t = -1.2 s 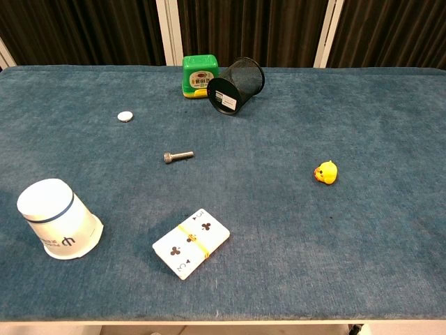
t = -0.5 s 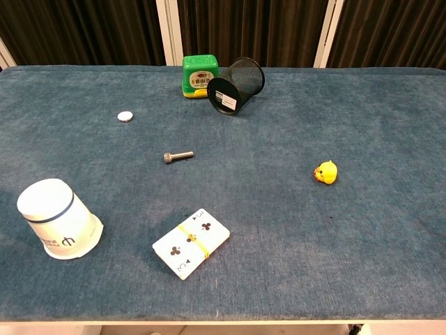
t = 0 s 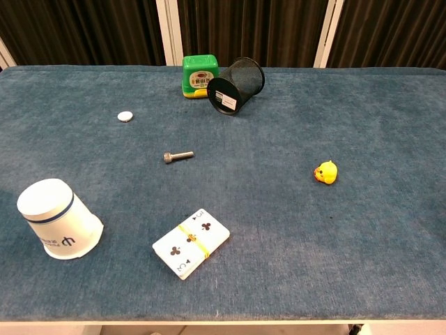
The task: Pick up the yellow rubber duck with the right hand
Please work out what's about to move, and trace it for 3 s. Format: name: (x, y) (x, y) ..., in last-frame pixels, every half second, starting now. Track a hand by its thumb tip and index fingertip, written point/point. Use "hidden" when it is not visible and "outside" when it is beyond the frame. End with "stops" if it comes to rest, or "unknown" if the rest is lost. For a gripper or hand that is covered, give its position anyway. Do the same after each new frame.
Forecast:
yellow rubber duck: (325, 172) (325, 172) (325, 172) (325, 172) (325, 172) (327, 153) (352, 89)
right robot hand: outside (430, 172)/(410, 131) (370, 177)/(350, 138) (346, 185)/(331, 155) (334, 187)/(325, 163) (330, 167)/(325, 144) (352, 105)/(350, 79)

